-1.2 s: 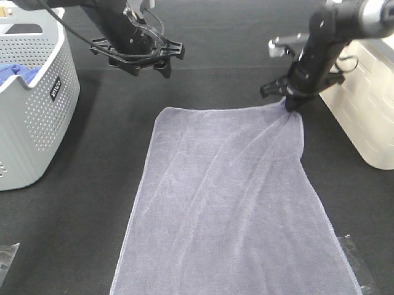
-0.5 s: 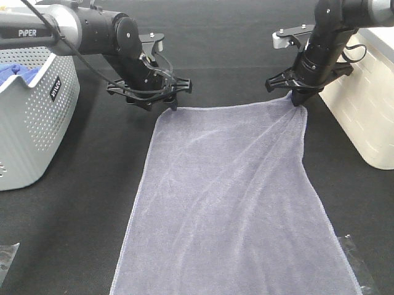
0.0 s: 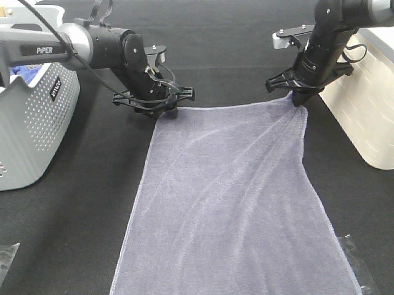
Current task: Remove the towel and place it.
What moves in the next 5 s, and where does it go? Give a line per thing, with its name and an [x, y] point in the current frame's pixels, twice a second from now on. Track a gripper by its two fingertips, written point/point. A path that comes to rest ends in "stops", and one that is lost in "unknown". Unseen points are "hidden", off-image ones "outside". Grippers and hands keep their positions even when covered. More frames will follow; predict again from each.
grey-purple towel: [232, 210] [232, 209] [234, 196] [226, 181] [220, 178] [219, 184] [219, 189] [219, 192] stops
left gripper: [158, 118]/[174, 117] [165, 116]/[170, 116] [159, 86]/[163, 86] [140, 59]/[145, 59] [138, 53]/[142, 53] [139, 68]/[143, 68] [138, 70]/[144, 70] [134, 59]/[143, 60] [128, 34]/[142, 37] outside outside
right gripper: [294, 105]/[298, 106] [295, 104]/[299, 104] [295, 81]/[299, 82] [283, 47]/[287, 47] [274, 51]/[278, 52] [266, 69]/[270, 70] [260, 75]/[265, 76] [256, 68]/[264, 68] [262, 35]/[274, 35] outside outside

